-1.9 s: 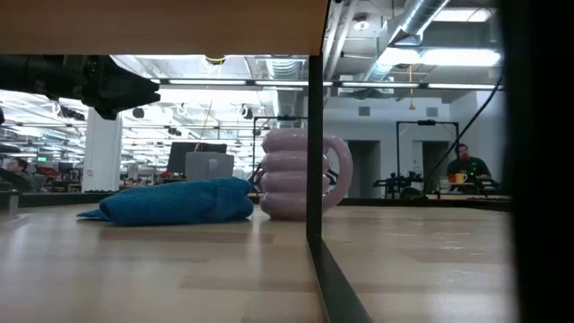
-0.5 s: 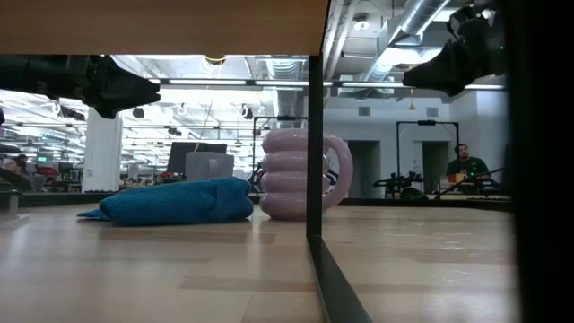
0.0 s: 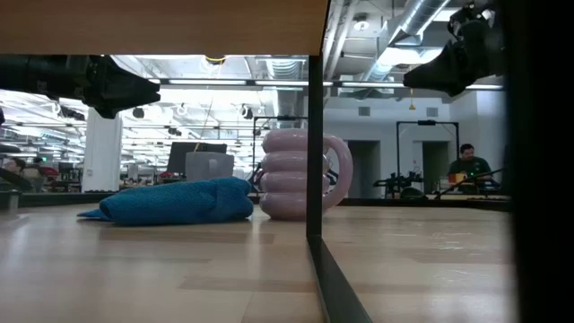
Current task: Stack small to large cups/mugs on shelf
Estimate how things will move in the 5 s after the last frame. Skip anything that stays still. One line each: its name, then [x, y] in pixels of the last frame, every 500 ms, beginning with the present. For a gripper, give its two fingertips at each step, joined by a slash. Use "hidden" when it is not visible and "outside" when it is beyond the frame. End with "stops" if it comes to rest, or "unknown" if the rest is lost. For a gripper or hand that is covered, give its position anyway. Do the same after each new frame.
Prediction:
pink ribbed mug: [302, 174] [302, 174] [302, 174] [302, 174] [302, 174] [302, 174] [302, 174] [302, 174] [302, 174] [300, 174] [288, 170]
robot's left gripper: [159, 97]/[158, 90] [160, 80]/[158, 71] [161, 77]/[159, 68] [173, 63]/[171, 54] [212, 60]/[210, 52] [248, 91]/[251, 86] [271, 107]/[277, 99] [274, 116]/[282, 107] [271, 134]/[279, 130] [270, 151]/[278, 148] [272, 151]/[277, 149]

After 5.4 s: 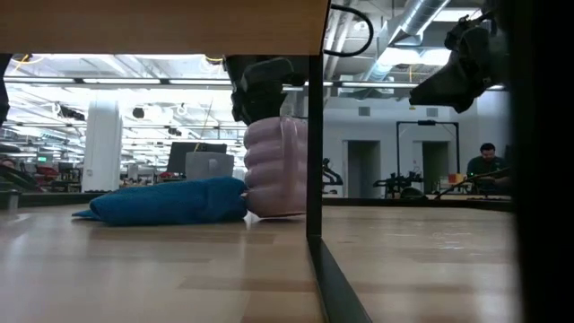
pink ribbed mug: [279, 167] [276, 160] [268, 83] hidden hidden hidden hidden hidden hidden hidden hidden
robot's left gripper: [275, 150]/[275, 150] [273, 143]/[273, 143] [267, 73]/[267, 73] [210, 13]/[210, 12] outside outside outside outside outside outside outside
robot's right gripper: [410, 95]/[410, 102] [411, 97]/[411, 105] [411, 97]/[411, 105] [417, 109]/[416, 116] [417, 109]/[417, 117] [417, 108]/[417, 118] stops

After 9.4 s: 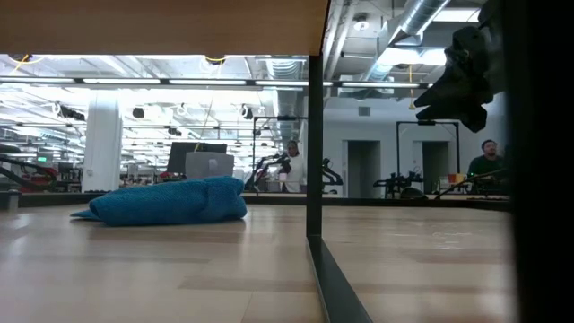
robot's left gripper: outside outside outside outside outside outside outside [198, 54]/[198, 47] [194, 108]/[197, 101] [199, 132]/[202, 128] [209, 133]/[210, 128]
robot's right gripper: [415, 104]/[417, 117] [415, 104]/[417, 117] [415, 105]/[417, 117] [415, 107]/[417, 119] [409, 129]/[412, 139] [394, 94]/[394, 107] [397, 84]/[394, 99] [390, 81]/[385, 97] [372, 83]/[368, 99] [372, 83]/[368, 99] [370, 75]/[365, 92]

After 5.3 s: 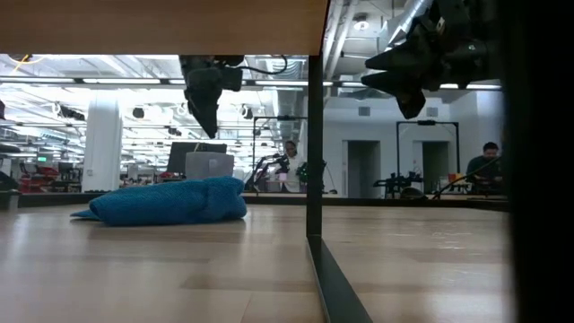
robot's left gripper: [211, 136]/[212, 132] [208, 146]/[209, 144] [204, 162]/[204, 161] [196, 162]/[197, 162] stops

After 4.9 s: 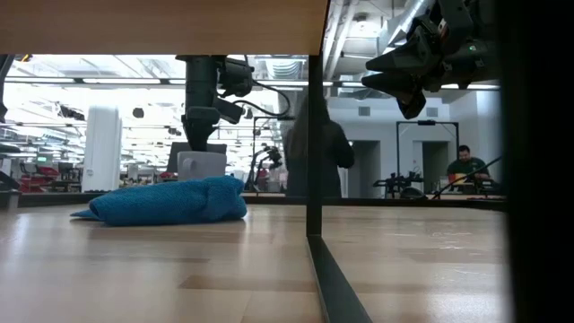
light grey mug: [202, 178] [203, 178] [205, 158] [207, 108] [210, 58] hidden hidden hidden hidden hidden hidden
robot's left gripper: [197, 162]/[197, 162] [201, 162]/[201, 162] [200, 150]/[200, 150] [195, 102]/[195, 102] [195, 41]/[195, 41] outside outside outside outside outside outside
robot's right gripper: [367, 66]/[363, 82] [367, 66]/[363, 82] [367, 66]/[363, 82] [368, 74]/[364, 89] [369, 75]/[364, 90] [373, 75]/[367, 91] [380, 67]/[372, 85] [375, 64]/[368, 81] stops

